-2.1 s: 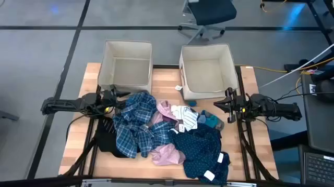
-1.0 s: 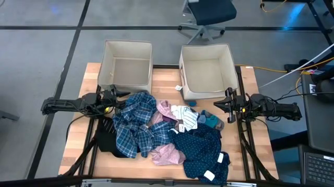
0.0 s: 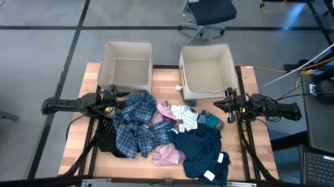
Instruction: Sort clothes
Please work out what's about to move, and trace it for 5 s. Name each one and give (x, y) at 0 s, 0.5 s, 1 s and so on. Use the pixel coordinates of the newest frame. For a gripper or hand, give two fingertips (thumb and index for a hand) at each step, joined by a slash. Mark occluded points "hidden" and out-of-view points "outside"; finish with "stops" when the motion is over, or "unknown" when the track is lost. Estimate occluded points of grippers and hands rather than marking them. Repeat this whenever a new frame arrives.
white striped sock with tag: (189, 119) (189, 119) (189, 119) (189, 119) (189, 119) (188, 120) (188, 116) (189, 109) (202, 79) (208, 72) (206, 77)
robot's right gripper: (213, 105)/(213, 104) (213, 105)/(213, 104) (214, 102)/(214, 100) (197, 101)/(197, 100) (189, 115)/(189, 109) (188, 120)/(188, 113) (188, 116)/(188, 116) (189, 108)/(189, 108) (205, 73)/(205, 73) (210, 66)/(210, 66) (209, 68)/(209, 68)

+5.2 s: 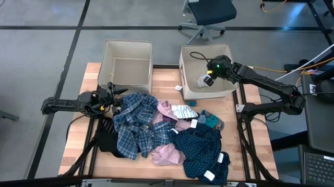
white striped sock: (184, 112) (184, 112) (184, 112) (184, 112) (184, 112) (184, 110) (195, 86) (206, 70) (210, 72) (206, 78) (204, 80)
robot's right gripper: (208, 70)/(210, 67) (193, 86)/(195, 79) (182, 114)/(181, 107) (178, 117)/(178, 111) (177, 115)/(177, 113) (179, 109)/(179, 109) (189, 84)/(189, 84) (212, 64)/(212, 64) (212, 71)/(212, 70) (209, 74)/(211, 72) (191, 88)/(193, 81)

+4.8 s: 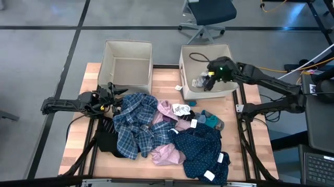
plain white sock: (181, 110) (181, 110) (181, 110) (181, 110) (179, 106) (182, 88) (202, 71) (213, 77) (201, 81) (204, 81) (206, 81)
robot's right gripper: (201, 79)/(205, 73) (181, 106)/(181, 98) (178, 111)/(176, 104) (177, 108)/(176, 106) (176, 103)/(176, 103) (186, 77)/(186, 76) (216, 51)/(216, 50) (212, 66)/(213, 66) (210, 68)/(212, 67) (203, 68)/(208, 61) (182, 99)/(182, 90)

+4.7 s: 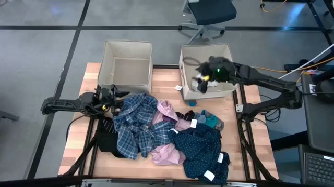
robot's left gripper: (130, 93)/(131, 98) (130, 93)/(130, 98) (136, 109)/(136, 115) (116, 107)/(118, 113) (125, 118)/(126, 123) (141, 124)/(141, 129) (142, 123)/(142, 129) (123, 110)/(126, 115) (136, 116)/(138, 121) (139, 116)/(140, 121) (131, 116)/(133, 121)
robot's right gripper: (191, 79)/(194, 71) (177, 106)/(176, 97) (159, 115)/(158, 106) (153, 121)/(153, 113) (151, 123)/(152, 114) (143, 122)/(143, 114) (142, 118)/(143, 107) (145, 117)/(146, 108) (141, 117)/(141, 107) (144, 117)/(144, 110) (144, 112)/(144, 111)

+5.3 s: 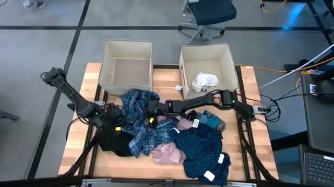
blue plaid shirt: (144, 123) (141, 120) (141, 113) (141, 100) (141, 98) (141, 103) stops
robot's right gripper: (143, 110)/(143, 109) (141, 101)/(141, 100) (143, 84)/(143, 83) (142, 55)/(143, 54) (135, 45)/(135, 44) (134, 60)/(135, 57) (134, 63)/(138, 54) (138, 62)/(142, 51) (150, 83)/(151, 71) (155, 96)/(155, 85) (158, 106)/(157, 95)

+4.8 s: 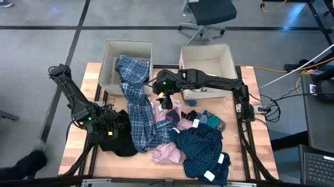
blue plaid shirt: (140, 105) (140, 105) (140, 105) (140, 105) (140, 105) (140, 105) (140, 105) (140, 105) (140, 104) (141, 104) (142, 93)
human hand on the right: outside (23, 151)/(30, 154) (40, 129)/(45, 133) (58, 107)/(60, 111) (84, 80)/(85, 84) (115, 49)/(116, 54) (140, 39)/(140, 43) (160, 42)/(160, 47) (181, 45)/(179, 50) (247, 2)/(255, 4) outside
robot's left gripper: (127, 116)/(129, 122) (127, 117)/(128, 122) (126, 117)/(128, 122) (127, 112)/(130, 116) (128, 108)/(131, 113) (133, 111)/(135, 117) (132, 112)/(134, 117) (129, 109)/(131, 113) (129, 110)/(132, 115) (127, 111)/(128, 117) (126, 115)/(127, 121)
robot's right gripper: (157, 101)/(156, 90) (156, 115)/(155, 104) (146, 121)/(146, 111) (144, 121)/(146, 112) (141, 116)/(143, 107) (137, 112)/(141, 103) (141, 107)/(145, 98) (141, 103)/(144, 96) (140, 105)/(141, 104) (137, 103)/(137, 102) (138, 62)/(138, 62)

